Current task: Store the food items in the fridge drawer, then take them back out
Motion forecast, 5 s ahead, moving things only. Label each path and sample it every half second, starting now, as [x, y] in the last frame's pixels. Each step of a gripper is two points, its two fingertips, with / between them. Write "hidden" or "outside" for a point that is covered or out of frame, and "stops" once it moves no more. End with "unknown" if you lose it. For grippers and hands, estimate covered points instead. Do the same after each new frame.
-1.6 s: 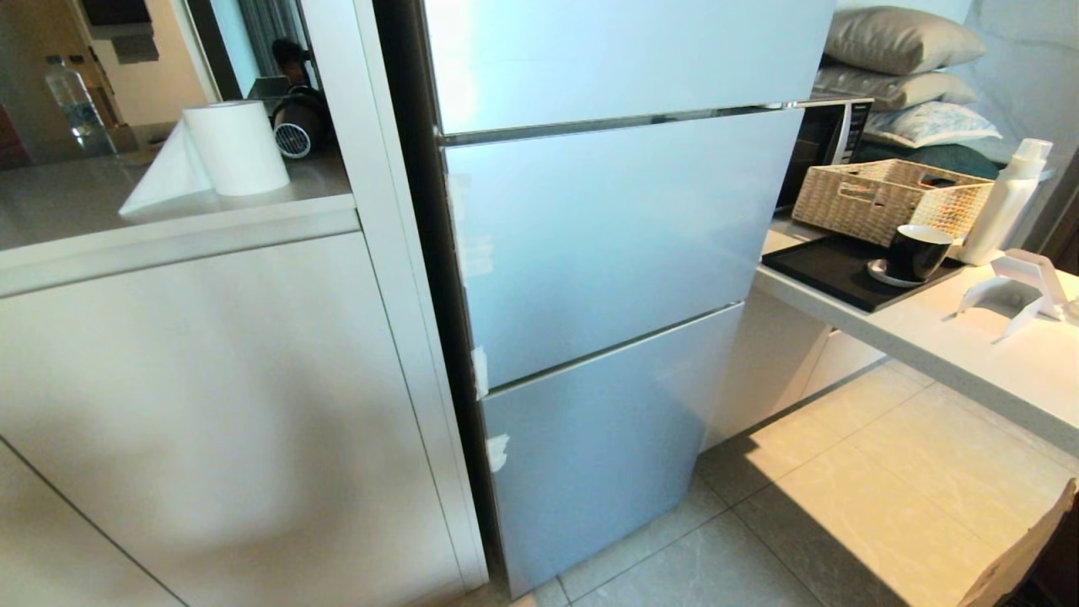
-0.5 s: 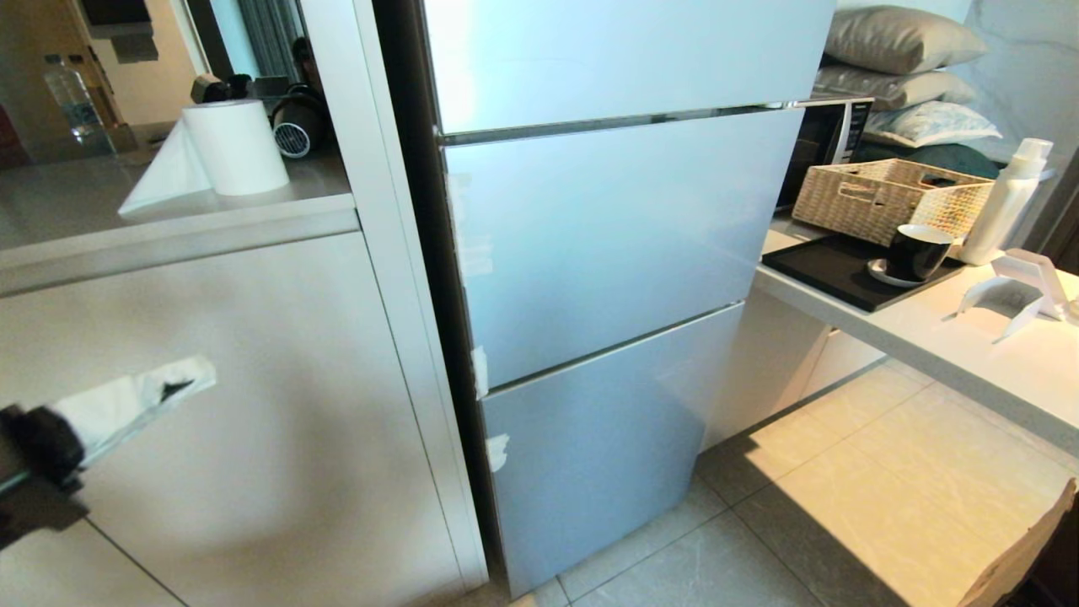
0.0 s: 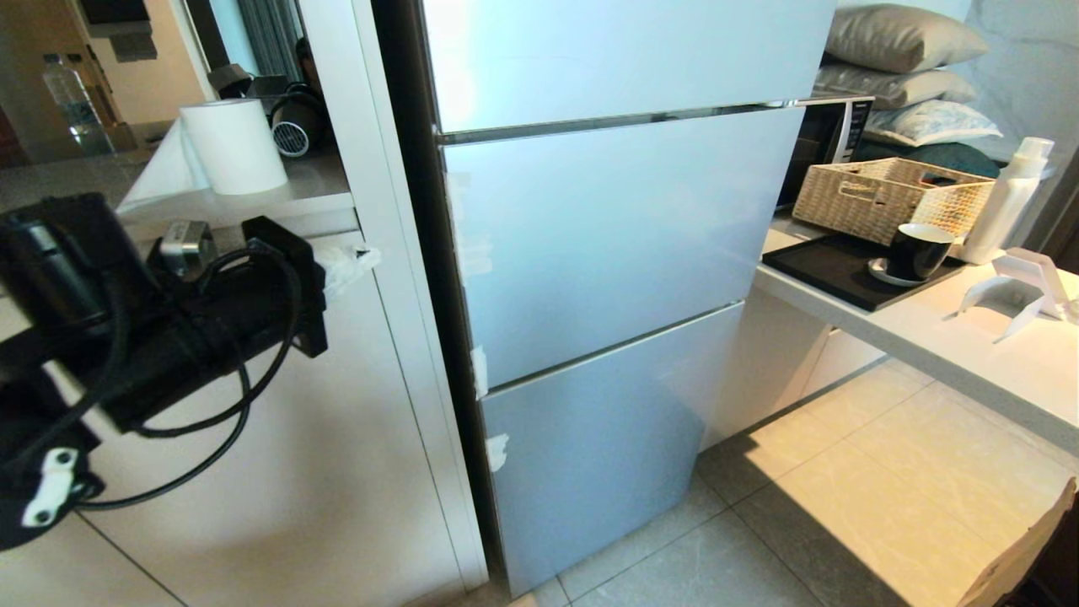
silver middle fridge door: [620, 250] [620, 250] [620, 250] [623, 251] [631, 254] [665, 269] [741, 274] [836, 272] [903, 274] [896, 283] [888, 289]
robot's left gripper: [358, 249]/[358, 246] [402, 225]/[402, 222] [431, 225]/[432, 222] [463, 235]/[464, 232] [489, 253]/[489, 250] [522, 274]/[523, 271] [516, 318]/[517, 315] [342, 260]/[344, 258] outside outside outside

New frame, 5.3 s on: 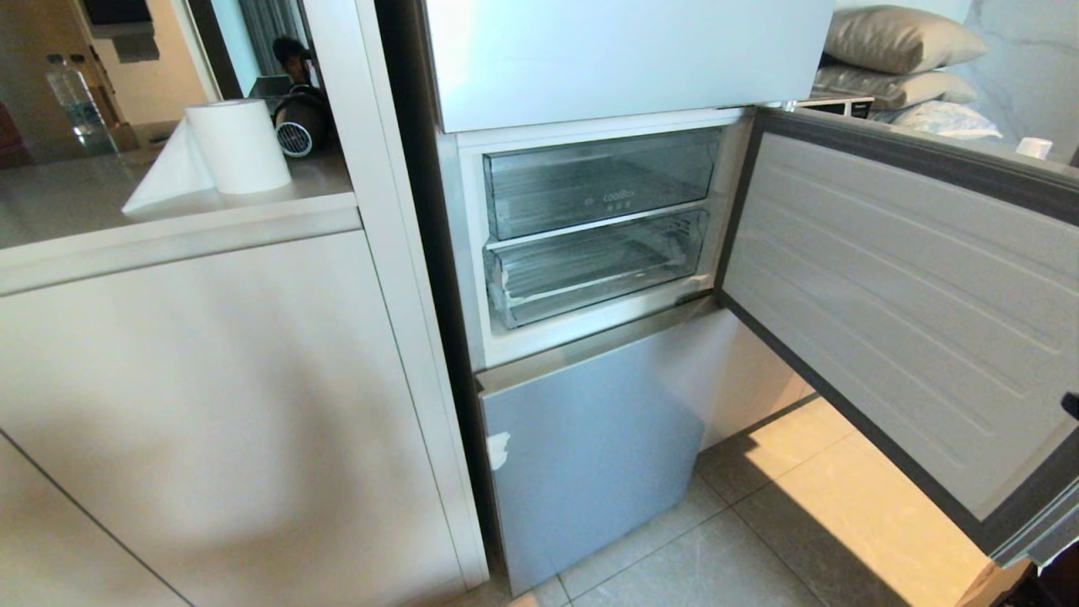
silver middle fridge door: [883, 292] [880, 293] [891, 286] [899, 280] [902, 278] [902, 278] [990, 298] [1044, 326] [1053, 341] stops
clear plastic fridge drawer with tape: [592, 265] [592, 265] [592, 265] [592, 265] [592, 265] [592, 265] [670, 269] [799, 283] [841, 289] stops
robot's right gripper: [1060, 394]/[1063, 394] [1024, 308]/[1027, 309] [1040, 324]/[1043, 325] [1074, 484]/[1077, 484] outside outside outside outside outside [1034, 470]/[1036, 470] [835, 355]/[849, 354]

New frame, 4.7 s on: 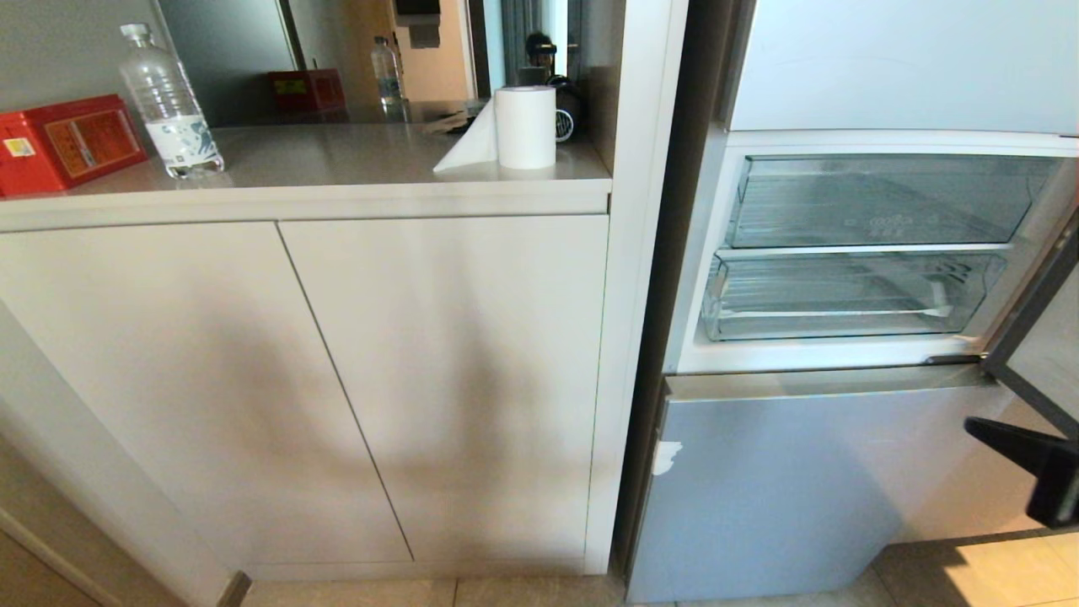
clear plastic fridge drawer with tape: [846, 290] [846, 290] [846, 290] [846, 290] [846, 290] [847, 291] [849, 292] [856, 299] [867, 311] stops
robot's right gripper: [956, 414]/[958, 414] [790, 336]/[818, 335] [725, 303]/[772, 300] [711, 285]/[769, 282] [701, 278]/[761, 274] [706, 277]/[740, 275] [714, 275]/[717, 275] [727, 297]/[730, 297] [758, 346]/[789, 344] [826, 298]/[892, 299] [810, 225]/[883, 231]

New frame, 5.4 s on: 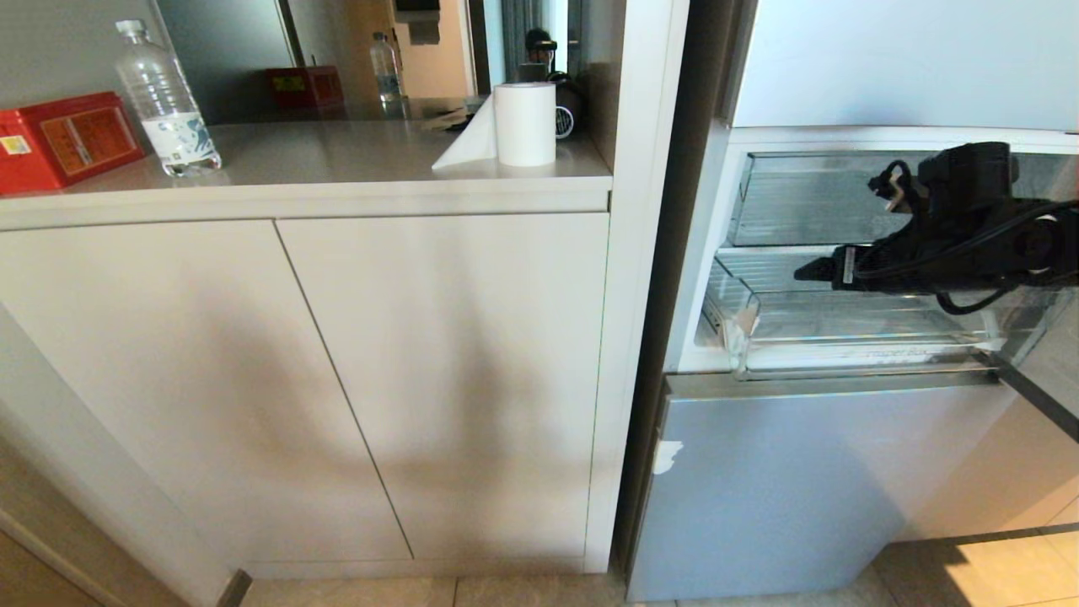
clear plastic fridge drawer with tape: [868, 312] [876, 318] [884, 325] [892, 332] [901, 341] [910, 349] stops
robot's right gripper: [787, 269]/[854, 275] [785, 275]/[853, 279] [798, 295]/[869, 296] [829, 306]/[905, 309] [857, 318]/[941, 324] [870, 339]/[958, 345] [877, 345]/[967, 352] [871, 312]/[954, 321] [963, 334]/[1060, 342] outside outside

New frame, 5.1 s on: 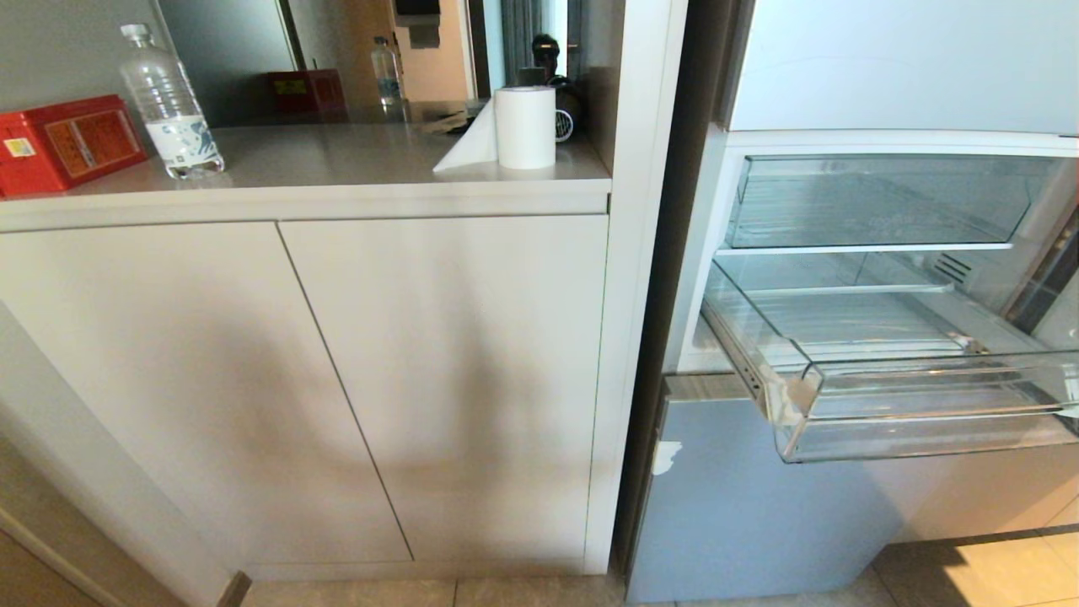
silver middle fridge door: [1055, 346] [1054, 346] [1038, 327] [985, 290] [894, 269] [870, 263] stops
clear plastic fridge drawer with tape: [912, 351] [910, 351] [842, 339] [703, 319] [606, 315] [580, 314] stops

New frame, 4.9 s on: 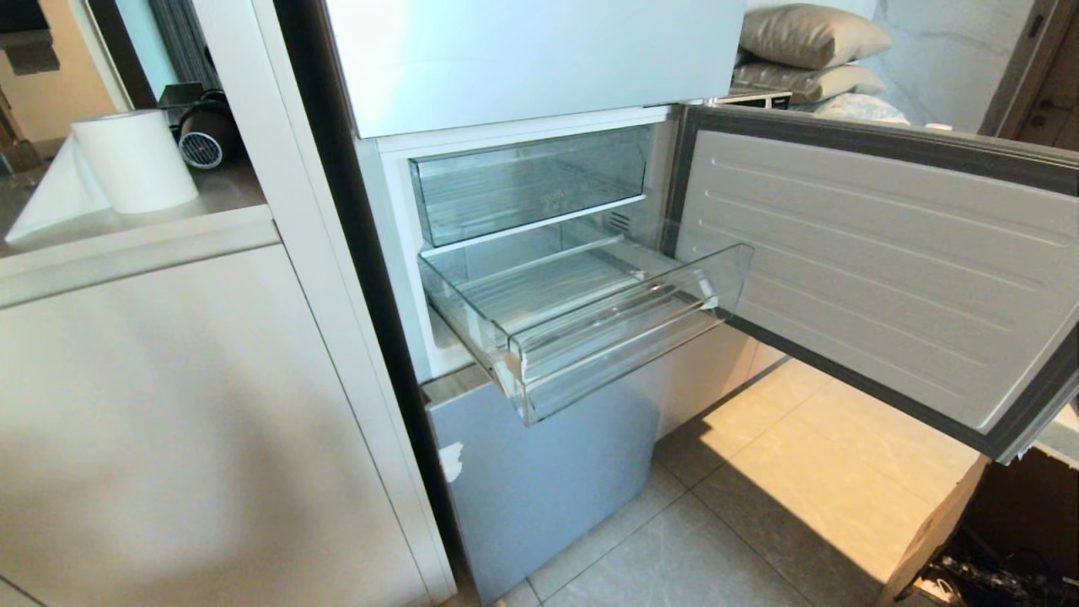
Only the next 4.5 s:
robot's right gripper: outside outside outside outside outside outside outside [1077, 514]/outside outside outside

